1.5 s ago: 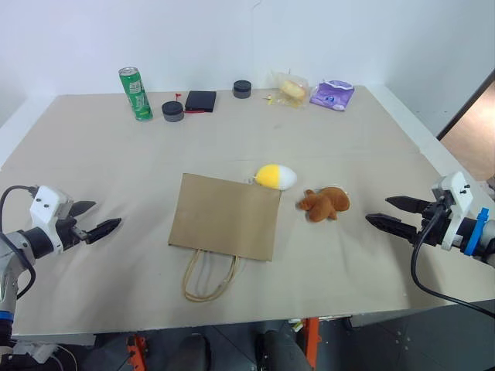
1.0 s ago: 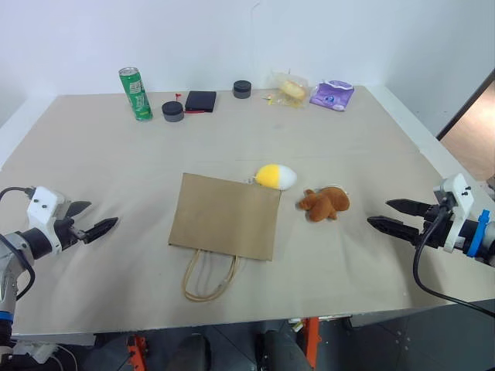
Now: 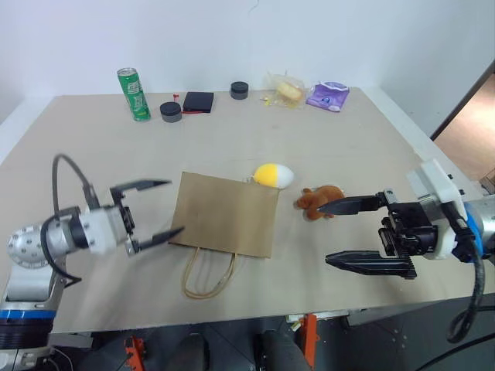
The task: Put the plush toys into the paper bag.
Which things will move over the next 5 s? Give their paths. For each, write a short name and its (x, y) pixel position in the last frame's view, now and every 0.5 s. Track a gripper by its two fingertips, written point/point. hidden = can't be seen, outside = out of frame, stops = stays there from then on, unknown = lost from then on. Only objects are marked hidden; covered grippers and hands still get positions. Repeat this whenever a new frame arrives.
brown paper bag: (226, 217) (225, 216) (224, 216) (224, 215) (224, 215) (224, 215) (224, 215) (224, 215) (224, 215) (227, 208) (231, 197)
left gripper: (172, 182)/(185, 228) (180, 207)/(186, 248) (189, 232)/(187, 269) (194, 236)/(190, 272) (196, 234)/(193, 270) (201, 237)/(196, 273) (199, 230)/(195, 267) (197, 233)/(193, 268) (205, 240)/(199, 275) (213, 232)/(209, 254) (221, 215)/(219, 220)
right gripper: (316, 209)/(325, 259) (311, 212)/(317, 263) (305, 216)/(309, 267) (304, 215)/(307, 266) (303, 214)/(306, 264) (303, 212)/(305, 262) (303, 212)/(305, 261) (303, 211)/(305, 260) (304, 210)/(305, 259) (306, 206)/(303, 252) (301, 205)/(295, 241)

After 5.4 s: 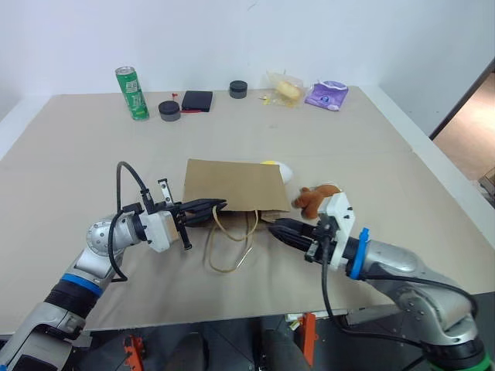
brown paper bag: (235, 192) (234, 197) (235, 196) (230, 194) (226, 192) (218, 185) (215, 182) (213, 182) (213, 182) (210, 181) (203, 177)
brown plush animal: (320, 201) (320, 201) (320, 201) (320, 201) (320, 201) (320, 201) (313, 194) (311, 192) (313, 185) (280, 141) (259, 175)
yellow and white plush toy: (273, 173) (272, 172) (273, 170) (270, 170) (268, 169) (267, 172) (265, 170) (263, 170) stops
left gripper: (227, 201)/(227, 205) (230, 200)/(231, 204) (215, 151)/(217, 154) (210, 136)/(213, 139) (205, 121)/(208, 124) (190, 141)/(193, 144) (188, 143)/(191, 146) (191, 146)/(194, 149) (193, 146)/(196, 150) (191, 136)/(194, 139) (181, 128)/(185, 131)
right gripper: (274, 220)/(268, 227) (244, 212)/(241, 216) (247, 213)/(244, 217) (247, 213)/(245, 217) (247, 213)/(245, 216) (310, 171)/(288, 185) (320, 183)/(303, 196) (319, 189)/(307, 197) (321, 185)/(316, 188) (302, 137)/(289, 146) (277, 169)/(267, 179)

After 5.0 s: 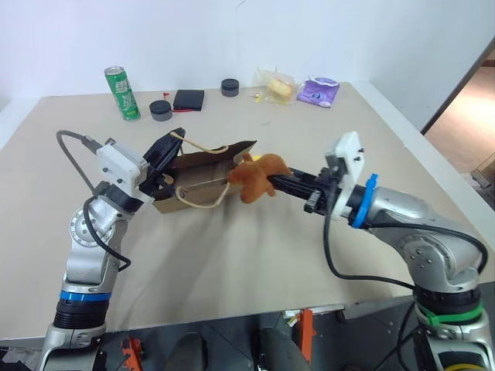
brown plush animal: (259, 175) (220, 181) (218, 179) (217, 173) (216, 185) (213, 179) (215, 177) (212, 176) hidden hidden hidden
yellow and white plush toy: (260, 169) (260, 169) (260, 169) (260, 169) (260, 169) (261, 169) (284, 129) (284, 105) (225, 157) (206, 172) (205, 181)
left gripper: (181, 128)/(185, 131) (188, 132)/(192, 135) (190, 133)/(194, 137) (187, 132)/(190, 136) (179, 128)/(183, 132) (175, 125)/(179, 128) (175, 124)/(179, 128) (176, 123)/(180, 126) (179, 119)/(183, 122) stops
right gripper: (277, 169)/(267, 179) (238, 174)/(229, 182) (233, 170)/(227, 178) (241, 152)/(218, 168) (281, 149)/(254, 162) (270, 156)/(251, 165) (290, 122)/(278, 131) (291, 102)/(282, 111) (231, 150)/(224, 160) (220, 166)/(213, 181) (238, 173)/(231, 204)

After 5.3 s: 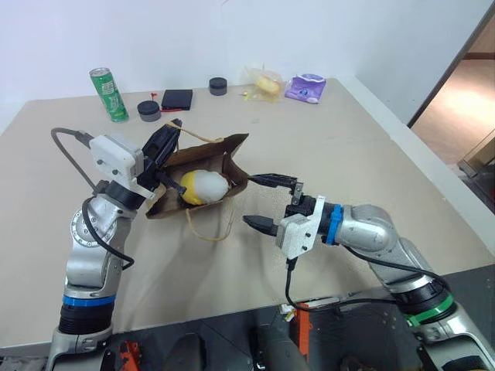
brown paper bag: (198, 177) (199, 178) (203, 185) (208, 192) (202, 207) (191, 216) (182, 225) (178, 220) (180, 218) (179, 219) (183, 216)
brown plush animal: (217, 185) (217, 184) hidden hidden (217, 201) hidden (197, 229) (196, 227) (199, 222) stops
yellow and white plush toy: (204, 187) (202, 184) (197, 181) (185, 200) (181, 210) (172, 213) (163, 215) stops
left gripper: (177, 118)/(182, 121) (177, 121)/(181, 124) (173, 121)/(177, 124) (163, 121)/(170, 125) (167, 134)/(188, 143) (168, 142)/(195, 154) (158, 134)/(182, 143) (127, 125)/(144, 132) (124, 145)/(132, 161) (127, 178)/(129, 201) (130, 188)/(127, 213)
right gripper: (248, 178)/(243, 218) (230, 177)/(227, 202) (229, 157)/(227, 164) (250, 147)/(247, 158) (263, 147)/(249, 175) (268, 160)/(249, 194) (253, 180)/(237, 212) (254, 178)/(239, 210) (256, 204)/(247, 227) (250, 247)/(250, 255) (242, 240)/(242, 246)

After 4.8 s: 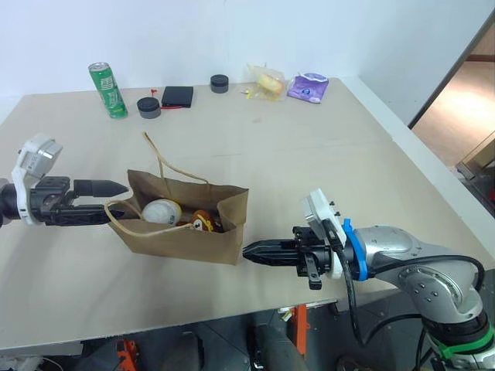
brown paper bag: (181, 219) (186, 213) (192, 206) (193, 204) (189, 205) (186, 206) (184, 205) (183, 203) (189, 203) (204, 206) (213, 226)
yellow and white plush toy: (162, 213) (166, 211) (170, 209) (172, 209) hidden hidden hidden hidden hidden hidden hidden
left gripper: (128, 189)/(125, 213) (132, 188)/(131, 212) (136, 187)/(136, 211) (143, 193)/(145, 219) (147, 198)/(149, 226) (152, 204)/(154, 233) (147, 202)/(162, 228) (146, 200)/(171, 220) (170, 202)/(177, 207) (181, 204)/(185, 207) (184, 215)/(188, 222)
right gripper: (243, 249)/(243, 255) (241, 227)/(240, 233) (238, 206)/(236, 210) (229, 197)/(226, 201) (211, 195)/(209, 200) (193, 194)/(191, 199) (190, 193)/(188, 197) (190, 191)/(187, 196) (200, 187)/(198, 194) (265, 178)/(264, 200) (326, 169)/(337, 210)

